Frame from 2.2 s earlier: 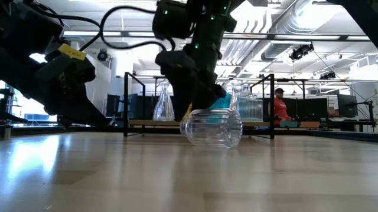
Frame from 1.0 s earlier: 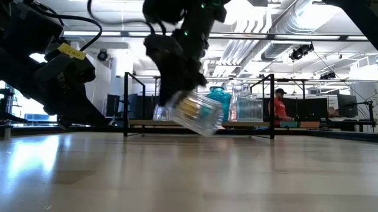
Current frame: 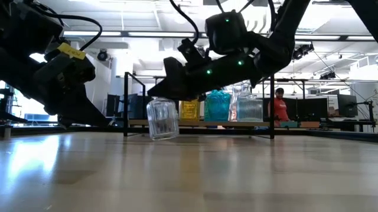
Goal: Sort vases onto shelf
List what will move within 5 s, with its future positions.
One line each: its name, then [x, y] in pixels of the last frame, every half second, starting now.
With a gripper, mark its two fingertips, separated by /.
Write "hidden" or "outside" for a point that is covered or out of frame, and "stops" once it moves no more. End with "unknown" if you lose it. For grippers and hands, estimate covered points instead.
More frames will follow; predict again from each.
clear ribbed glass vase: [162, 117] [164, 117] [166, 118] [166, 118] [166, 118] [166, 118] [167, 118] [167, 111] [166, 100] [164, 102] [161, 103]
black-framed wooden shelf: [199, 107] [199, 107] [199, 107] [199, 107] [199, 107] [199, 107] [199, 107] [199, 107] [198, 107] [195, 107] [191, 107]
robot's left gripper: [108, 125]/[108, 125] [109, 125]/[109, 125] [142, 100]/[142, 99] [158, 89]/[164, 83] [163, 89]/[169, 82] [173, 97]/[180, 93] [172, 101]/[177, 99] [172, 96]/[176, 95] [166, 87]/[172, 86] [162, 88]/[168, 87] [162, 92]/[168, 92]
robot's right gripper: [150, 94]/[155, 96] [145, 94]/[155, 97] [181, 53]/[185, 54] [214, 63]/[215, 64] stops

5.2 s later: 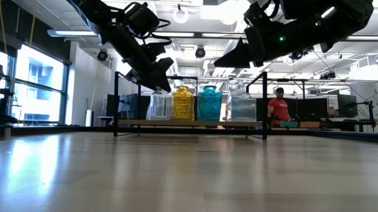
robot's left gripper: [162, 91]/[170, 91] [164, 86]/[171, 87] [161, 84]/[167, 87] [157, 84]/[164, 87] [160, 64]/[164, 63] [150, 64]/[150, 64] [138, 86]/[138, 86] [134, 94]/[134, 94] [128, 101]/[128, 101] [126, 102]/[126, 102] [126, 86]/[126, 86]
robot's right gripper: [214, 65]/[215, 65] [214, 65]/[215, 65] [214, 65]/[215, 65] [214, 65]/[215, 65] [232, 75]/[232, 75] [268, 112]/[268, 112] [268, 117]/[268, 117] [266, 117]/[266, 117] [263, 112]/[263, 112] [261, 111]/[261, 111] [256, 96]/[256, 96]

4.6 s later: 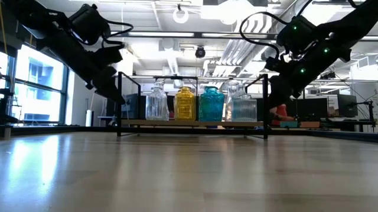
robot's left gripper: [125, 103]/[125, 103] [127, 82]/[127, 82] [117, 71]/[117, 71] [107, 64]/[107, 64] [102, 59]/[102, 59] stops
robot's right gripper: [261, 110]/[261, 110] [254, 90]/[254, 90] [272, 70]/[272, 70] [288, 64]/[288, 64] [286, 64]/[286, 64] [286, 69]/[286, 69] stops

